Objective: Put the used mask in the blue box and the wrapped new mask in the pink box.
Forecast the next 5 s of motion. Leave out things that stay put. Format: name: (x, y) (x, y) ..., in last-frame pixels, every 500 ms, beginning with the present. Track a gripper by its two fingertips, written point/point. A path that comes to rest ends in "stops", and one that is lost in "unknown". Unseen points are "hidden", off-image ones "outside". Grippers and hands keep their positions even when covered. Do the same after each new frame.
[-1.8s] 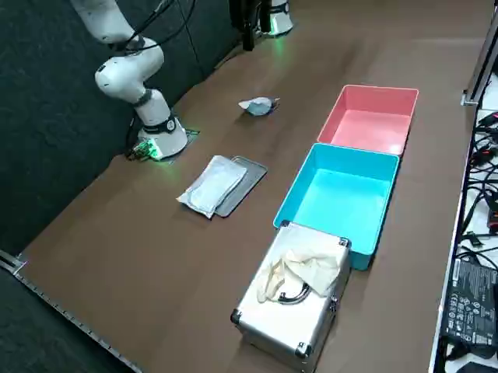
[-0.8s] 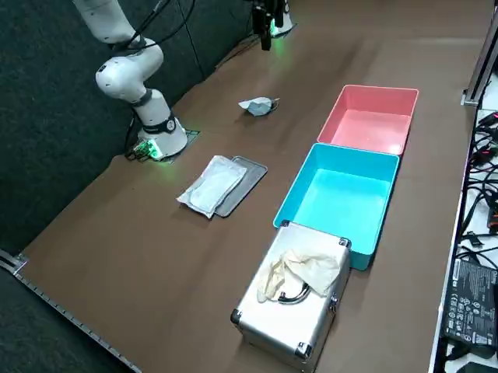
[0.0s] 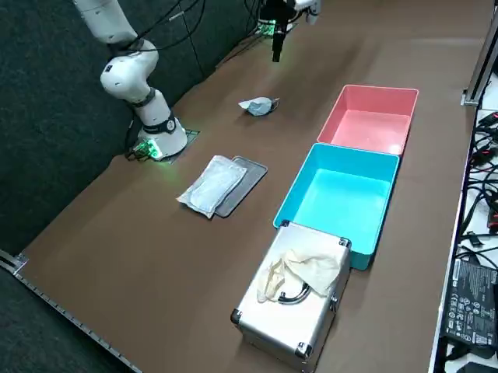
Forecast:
crumpled light blue mask: (258, 106) (258, 106) (258, 106) (258, 106) (258, 106) (258, 106) (258, 106) (265, 102) (277, 92) (290, 82) (301, 95)
black two-finger gripper: (275, 61)/(280, 45) (267, 77)/(272, 66) (260, 91)/(266, 83) (257, 102)/(263, 93) (255, 110)/(260, 102) (256, 110)/(259, 104) (256, 110)/(259, 106) (261, 105)/(263, 101) (272, 94)/(274, 90) (282, 83)/(284, 80) (290, 95)/(292, 92)

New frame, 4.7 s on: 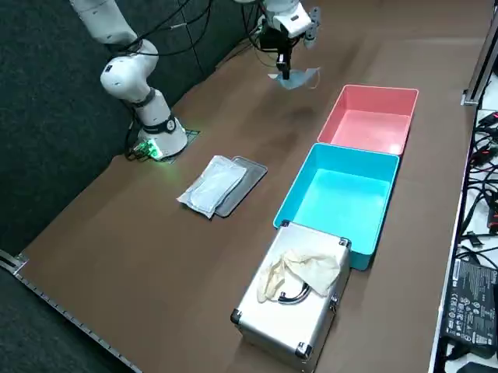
crumpled light blue mask: (294, 78) (304, 103) (315, 127) (323, 150) (328, 172) (332, 194) (336, 208) stops
black two-finger gripper: (286, 79)/(287, 76) (293, 103)/(295, 99) (300, 126)/(302, 123) (307, 149)/(309, 145) (311, 171)/(314, 165) (316, 192)/(319, 185) (313, 200)/(316, 192) (295, 179)/(299, 170) (277, 157)/(281, 149) (258, 145)/(263, 136) (240, 141)/(244, 132)

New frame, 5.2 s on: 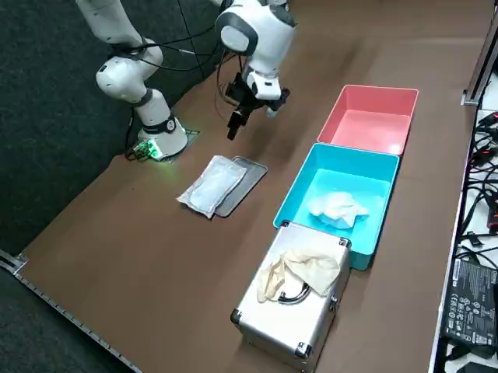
plastic-wrapped mask: (212, 186) (212, 186) (212, 186) (212, 186) (212, 187) (212, 188) (219, 173) (228, 154) (264, 126) (297, 106) (329, 95)
black two-finger gripper: (230, 139)/(235, 131) (225, 151)/(230, 143) (221, 162)/(226, 154) (220, 168)/(225, 161) (220, 171)/(223, 165) (219, 172)/(221, 168) (222, 155)/(224, 151) (225, 133)/(227, 129) (256, 102)/(259, 99) (287, 78)/(290, 75) (319, 68)/(322, 65)

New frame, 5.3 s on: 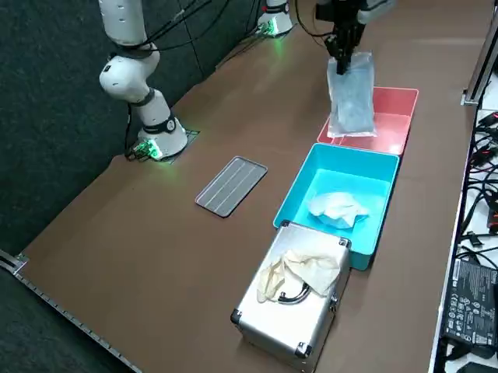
plastic-wrapped mask: (352, 96) (355, 106) (357, 115) (359, 124) (360, 128) (361, 130) stops
black two-finger gripper: (340, 74)/(343, 71) (345, 86)/(349, 83) (346, 94)/(354, 89) (345, 101)/(360, 94) (340, 95)/(357, 85) (335, 85)/(352, 74) (330, 76)/(348, 63) (311, 81)/(326, 63) (295, 81)/(308, 61) (285, 71)/(298, 51) (271, 64)/(286, 44)

